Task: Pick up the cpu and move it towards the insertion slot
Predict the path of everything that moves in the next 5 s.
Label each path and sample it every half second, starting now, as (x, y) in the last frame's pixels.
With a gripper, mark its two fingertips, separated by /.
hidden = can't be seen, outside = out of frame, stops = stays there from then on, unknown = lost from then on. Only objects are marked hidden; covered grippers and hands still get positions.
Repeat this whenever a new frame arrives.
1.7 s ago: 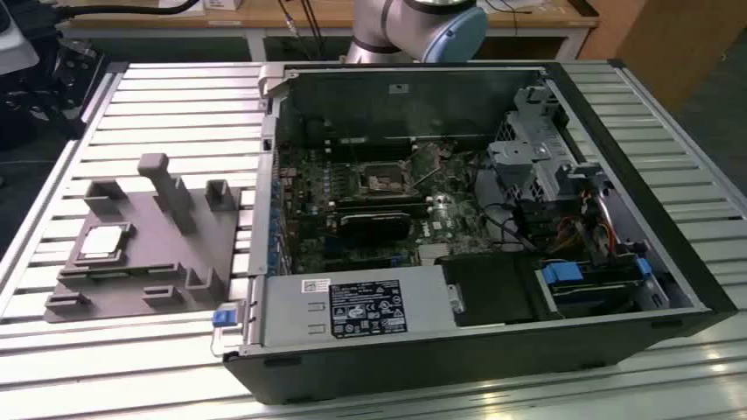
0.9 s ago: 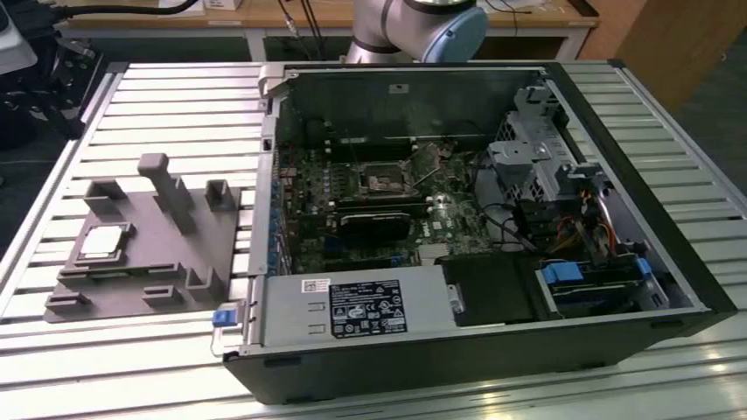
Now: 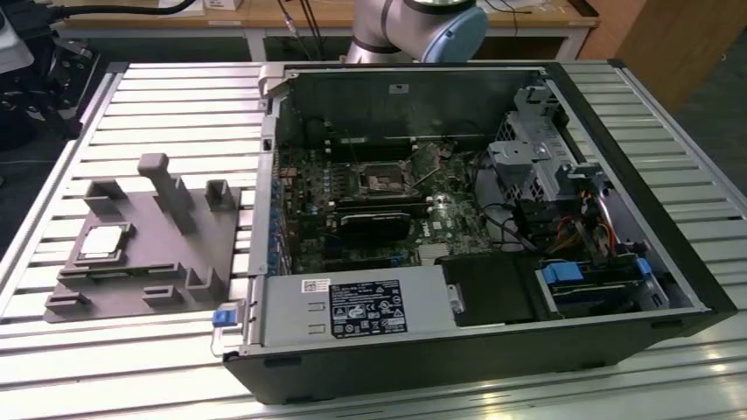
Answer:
gripper: (74, 136)/(73, 136) (72, 136)/(71, 136) (70, 136)/(69, 136) (67, 137)/(67, 137) (65, 137)/(64, 137) (63, 137)/(63, 137) (62, 137)/(61, 137) (60, 138)/(59, 138) (57, 138)/(56, 138) (52, 140)/(51, 140) (48, 142)/(47, 142)

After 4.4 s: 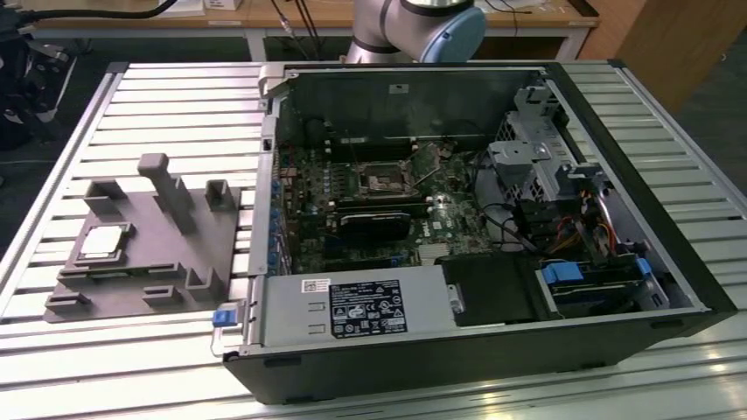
gripper: (53, 139)/(52, 139) (48, 141)/(47, 141) (48, 143)/(47, 143) (48, 145)/(47, 145) (51, 148)/(44, 149) (63, 150)/(33, 152) (73, 152)/(26, 154) (78, 154)/(24, 157) (80, 157)/(26, 159) stops

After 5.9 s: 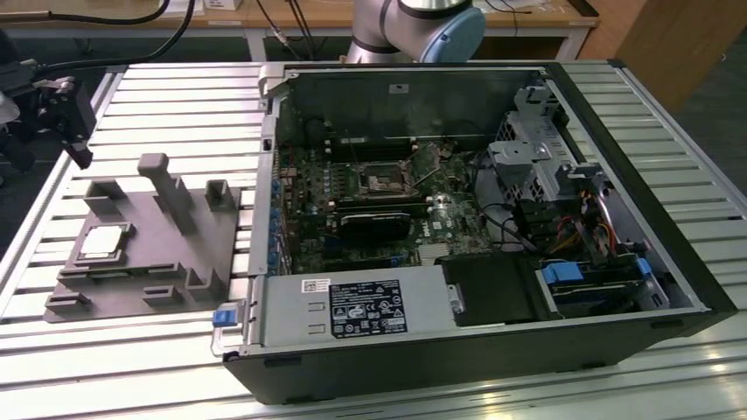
gripper: (86, 165)/(33, 168) (87, 167)/(34, 170) (88, 169)/(36, 172) (90, 171)/(38, 174) (91, 173)/(39, 175) (93, 175)/(41, 177) (94, 177)/(43, 179) (95, 179)/(44, 181) (96, 181)/(46, 183) stops

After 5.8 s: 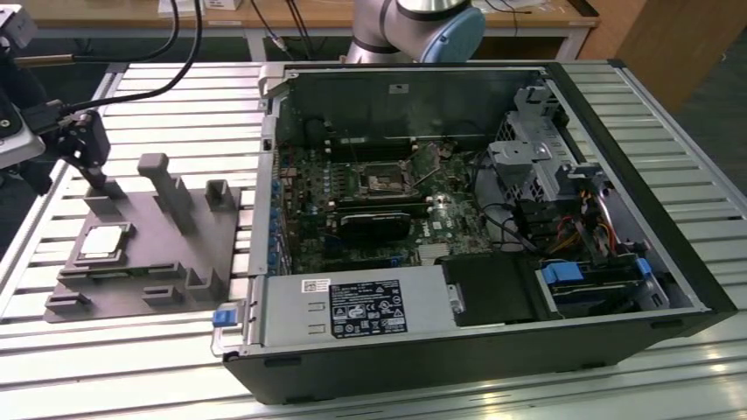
gripper: (100, 187)/(51, 190) (101, 189)/(52, 192) (102, 191)/(54, 194) (104, 192)/(55, 195) (104, 195)/(56, 198) (106, 198)/(58, 201) (107, 201)/(60, 204) (108, 202)/(61, 205) stops

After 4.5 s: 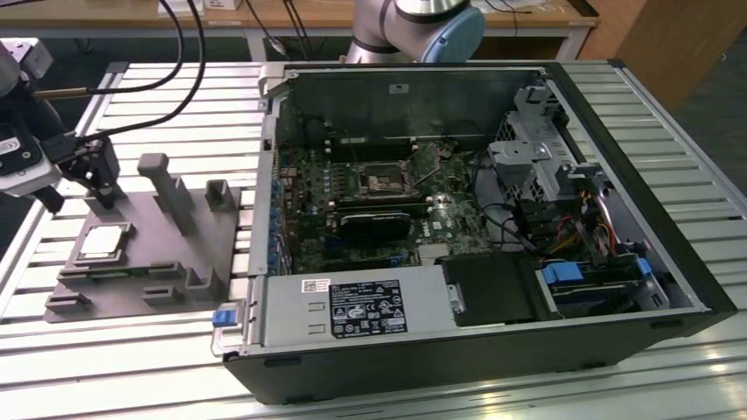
gripper: (110, 205)/(63, 208) (111, 207)/(64, 210) (113, 209)/(66, 212) (114, 211)/(68, 214) (115, 213)/(69, 216) (116, 216)/(71, 219) (118, 219)/(73, 222) (120, 222)/(76, 225) (123, 226)/(79, 229) (126, 229)/(82, 233) (122, 231)/(78, 235)

